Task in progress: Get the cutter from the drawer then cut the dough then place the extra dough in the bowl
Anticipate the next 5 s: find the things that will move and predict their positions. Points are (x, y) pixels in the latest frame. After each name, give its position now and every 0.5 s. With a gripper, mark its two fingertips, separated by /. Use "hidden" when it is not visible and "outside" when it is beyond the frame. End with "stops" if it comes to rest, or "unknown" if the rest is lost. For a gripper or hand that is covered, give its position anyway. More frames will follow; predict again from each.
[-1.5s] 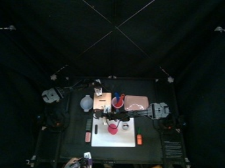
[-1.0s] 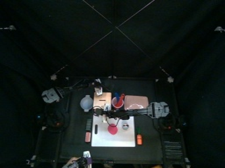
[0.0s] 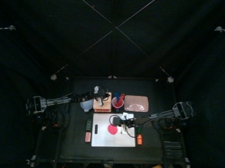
round metal cutter: (126, 127) (126, 127) (126, 127) (121, 127) (113, 128) stops
left gripper: (109, 95)/(109, 96) (107, 102)/(107, 103) (105, 109)/(105, 110) (103, 109)/(103, 110) (101, 109)/(101, 110) (99, 109)/(100, 110) (99, 110)/(99, 111) (100, 110)/(101, 111) (104, 113)/(104, 115) (109, 119)/(109, 125) (110, 122)/(109, 128)
right gripper: (118, 126)/(118, 120) (121, 127)/(121, 122) (123, 129)/(123, 124) (119, 130)/(119, 125) (112, 130)/(112, 126) (111, 130)/(111, 126) (111, 130)/(111, 125) (112, 130)/(112, 124) (114, 129)/(114, 122) (118, 126)/(118, 120) (117, 128)/(116, 122)

